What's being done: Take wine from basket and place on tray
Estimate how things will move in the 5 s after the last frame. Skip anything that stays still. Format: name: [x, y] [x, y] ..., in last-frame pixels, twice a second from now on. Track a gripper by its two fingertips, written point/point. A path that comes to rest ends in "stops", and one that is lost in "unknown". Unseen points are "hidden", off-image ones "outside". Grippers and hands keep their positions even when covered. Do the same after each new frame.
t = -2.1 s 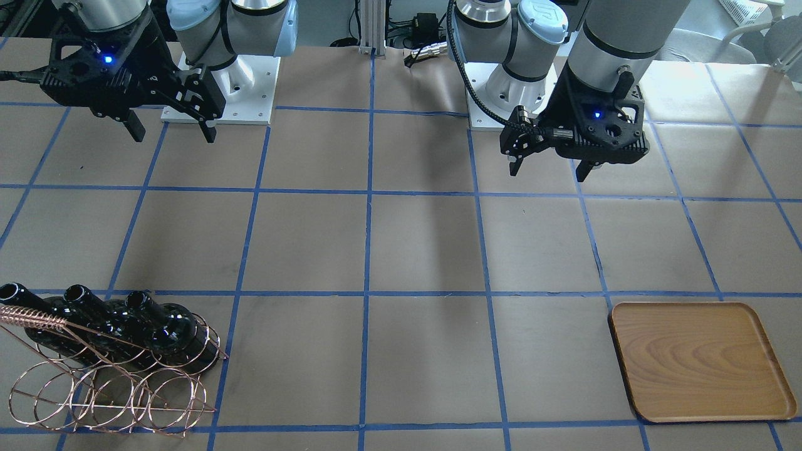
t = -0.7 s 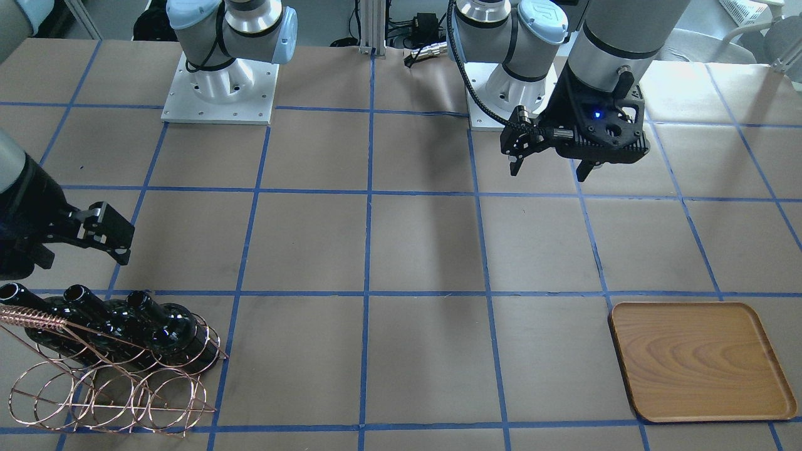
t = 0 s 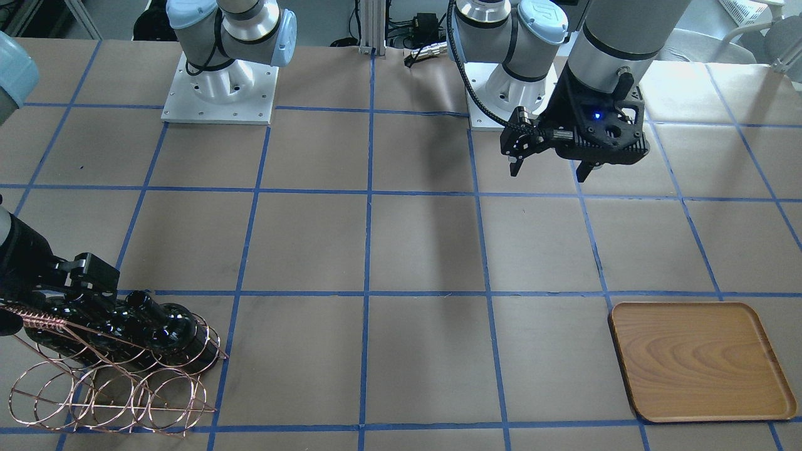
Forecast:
dark wine bottle: [115, 326] [115, 326] [115, 326] [106, 318] [119, 296] [182, 252] [246, 211] [319, 208] [391, 204] [451, 200] [473, 194]
robot's left gripper: [575, 177]/[515, 172] [575, 178]/[515, 173] [576, 178]/[515, 173] [576, 177]/[516, 172] [576, 178]/[515, 173] [579, 179]/[518, 174] [590, 178]/[530, 175] [602, 180]/[542, 177] [628, 185]/[568, 181] [650, 185]/[589, 181] [678, 186]/[617, 183]
robot's right gripper: [111, 293]/[44, 297] [111, 301]/[54, 304] [102, 304]/[75, 305] [91, 303]/[67, 304] [59, 258]/[32, 259] [90, 176]/[62, 176] [245, 172]/[222, 170] [353, 179]/[333, 176] [417, 183]/[399, 181] [467, 162]/[449, 161] [489, 158]/[471, 157]

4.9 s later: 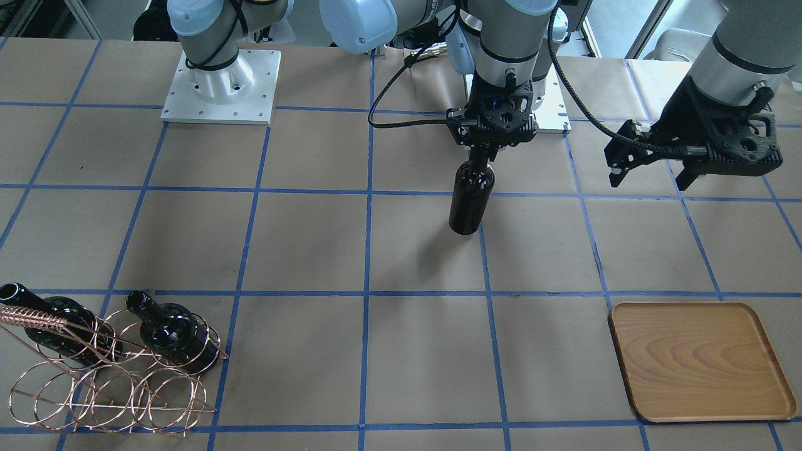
robot's left gripper: [675, 186]/[614, 183] [689, 187]/[629, 184] [691, 187]/[630, 183] [685, 189]/[624, 185] [678, 193]/[618, 188] [674, 190]/[614, 185] [606, 183]/[548, 178] [546, 174]/[491, 169] [533, 171]/[481, 167] [526, 178]/[479, 174] [522, 179]/[479, 178]
robot's right gripper: [487, 157]/[469, 156] [491, 165]/[473, 165] [492, 169]/[475, 168] [501, 171]/[472, 170] [513, 153]/[461, 152] [453, 131]/[395, 127] [339, 109]/[273, 106] [246, 85]/[178, 87] [236, 100]/[167, 100] [231, 109]/[161, 108] [223, 118]/[150, 117]

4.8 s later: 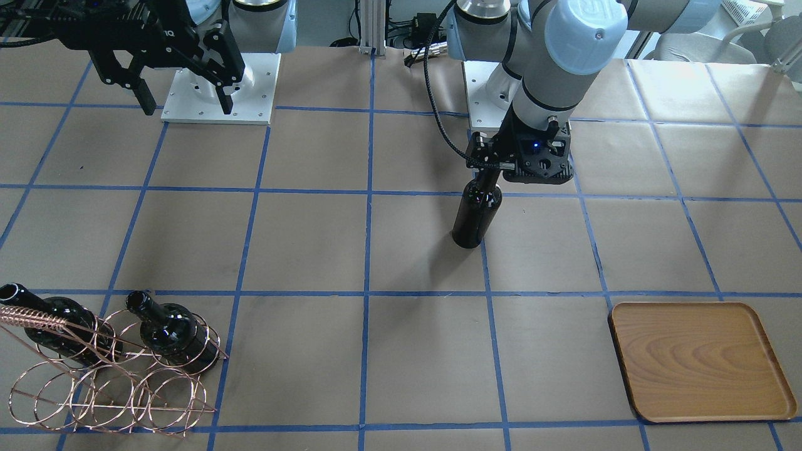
dark wine bottle: [477, 207] [477, 207] [477, 207] [477, 207] [490, 211] [504, 216] [556, 241] [612, 267] [663, 291] [709, 310] [727, 322]
robot's left gripper: [523, 179]/[479, 177] [519, 178]/[480, 179] [506, 179]/[481, 180] [500, 179]/[485, 180] [507, 179]/[492, 180] [528, 185]/[511, 185] [575, 208]/[557, 208] [647, 237]/[628, 235] [714, 262]/[695, 260] [766, 279]/[746, 277] [796, 300]/[776, 298]

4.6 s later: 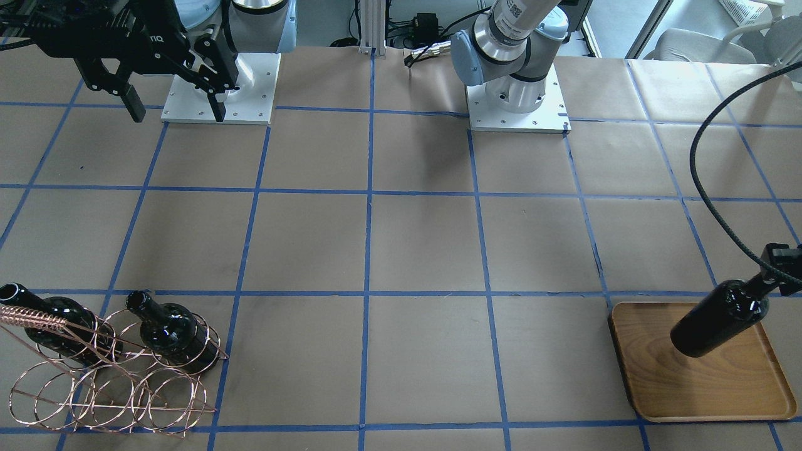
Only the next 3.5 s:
dark wine bottle: [723, 316] [729, 325] [735, 335] [737, 339] [737, 342] stops
robot's left gripper: [777, 287]/[757, 284] [797, 305]/[778, 302] [794, 313]/[775, 310] [788, 314]/[769, 312] [797, 312]/[768, 308] outside/[763, 295] [787, 255]/[723, 252] [671, 208]/[606, 206]

